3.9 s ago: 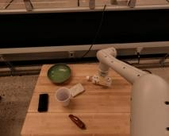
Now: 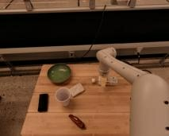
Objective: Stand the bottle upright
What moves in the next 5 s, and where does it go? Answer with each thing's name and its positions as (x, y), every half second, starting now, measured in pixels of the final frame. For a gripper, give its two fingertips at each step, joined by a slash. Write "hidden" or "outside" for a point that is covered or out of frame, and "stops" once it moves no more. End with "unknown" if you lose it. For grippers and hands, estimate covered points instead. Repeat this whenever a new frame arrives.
clear plastic bottle with white cap: (106, 81) (106, 80) (106, 80) (106, 80) (106, 79) (105, 79) (105, 78) (105, 78) (105, 77) (104, 77) (103, 77)
robot's right gripper: (102, 88)/(100, 75) (103, 87)/(101, 75) (102, 85)/(101, 79) (102, 82)/(102, 82) (102, 82)/(102, 81) (102, 84)/(101, 80) (102, 85)/(100, 78) (101, 82)/(100, 81) (101, 79)/(101, 78) (100, 77)/(100, 76) (98, 79)/(98, 78)

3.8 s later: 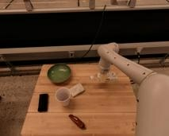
clear plastic bottle with white cap: (105, 78) (104, 77) (103, 77) (102, 78) (100, 77) (99, 75) (100, 74) (101, 73) (102, 71) (104, 71) (106, 70)
robot's right gripper: (101, 80)/(100, 79) (100, 78)/(100, 77) (99, 79)/(99, 78) (98, 79)/(98, 78) (96, 77)/(96, 76) (95, 75)/(95, 74) (96, 73)/(96, 72) (98, 71)/(98, 70) (100, 70)/(100, 69) (102, 69)/(102, 68) (105, 69)/(105, 68)

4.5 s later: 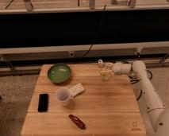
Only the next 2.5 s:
clear plastic bottle with white cap: (104, 71) (106, 70) stops
robot's right gripper: (102, 69)/(102, 68) (105, 69)/(105, 68) (105, 71)/(107, 66) (104, 75)/(109, 64) (105, 75)/(111, 65) (106, 75)/(111, 65)

